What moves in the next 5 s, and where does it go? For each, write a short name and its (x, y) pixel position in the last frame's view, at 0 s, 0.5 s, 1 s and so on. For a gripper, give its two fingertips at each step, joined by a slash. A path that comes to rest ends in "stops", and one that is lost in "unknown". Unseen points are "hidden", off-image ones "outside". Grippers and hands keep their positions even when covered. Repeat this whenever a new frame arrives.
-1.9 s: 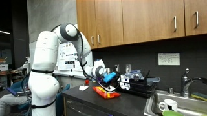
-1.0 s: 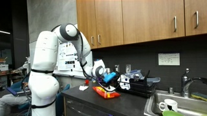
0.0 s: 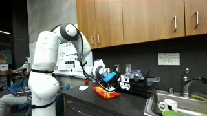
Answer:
red snack bag: (106, 92) (106, 92) (106, 92) (106, 92) (106, 93) (106, 93) (103, 94) stops
gripper: (111, 88)/(109, 89) (111, 88)/(109, 89) (111, 88)/(109, 89) (111, 88)/(109, 89) (111, 88)/(109, 89) (112, 87)/(109, 89) (112, 86)/(107, 90) (111, 87)/(105, 91) stops

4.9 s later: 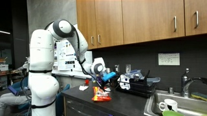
gripper: (111, 87)/(105, 91) (111, 87)/(105, 91) (112, 87)/(105, 92) (112, 86)/(105, 89) (110, 84)/(101, 87) (110, 84)/(101, 87) (106, 87)/(97, 89) (101, 87)/(92, 87) (98, 82)/(90, 83) (97, 82)/(90, 83) (99, 83)/(91, 84)

